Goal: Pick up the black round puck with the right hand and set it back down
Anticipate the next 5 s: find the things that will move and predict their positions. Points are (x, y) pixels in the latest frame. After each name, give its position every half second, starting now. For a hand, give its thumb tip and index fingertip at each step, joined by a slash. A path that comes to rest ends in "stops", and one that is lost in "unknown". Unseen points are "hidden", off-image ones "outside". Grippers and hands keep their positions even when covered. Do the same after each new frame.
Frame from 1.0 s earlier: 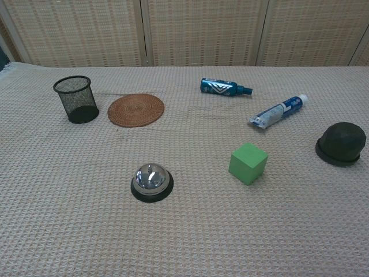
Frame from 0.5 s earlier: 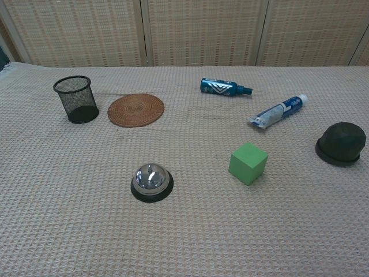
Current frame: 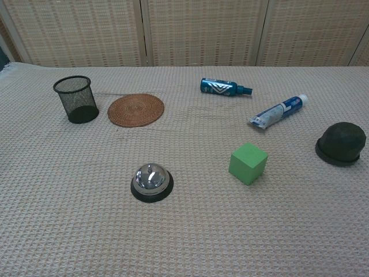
black dice cup cover: (342, 142) (342, 142) (342, 142) (342, 142) (342, 142) (345, 145) (354, 140) (340, 75) (364, 107) (358, 92) (356, 98)
black round dice tray: (337, 151) (337, 151) (337, 151) (337, 151) (337, 151) (342, 155) (351, 149) (327, 84) (360, 114) (349, 99) (348, 106)
right robot hand: outside outside (362, 146)/(340, 105) (349, 158)/(324, 116) (342, 162)/(318, 121) (340, 162)/(326, 137) (351, 157)/(336, 131) (330, 96)/(321, 59) (363, 127)/(349, 93) (352, 112)/(341, 76) (352, 117)/(339, 82)

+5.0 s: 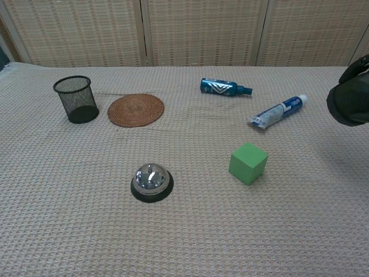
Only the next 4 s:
black dice cup cover: (356, 98) (368, 124) (355, 145) (353, 154) (355, 153) (355, 153) (356, 156) (356, 144) hidden
black round dice tray: (348, 106) (368, 132) (352, 154) (350, 164) stops
right robot hand: (352, 117)/(339, 82) (368, 143)/(356, 113) (353, 162)/(337, 135) (351, 171)/(334, 145) (355, 170)/(330, 130) (366, 155)/(332, 115) (368, 157)/(341, 138) (368, 144)/(343, 125) outside

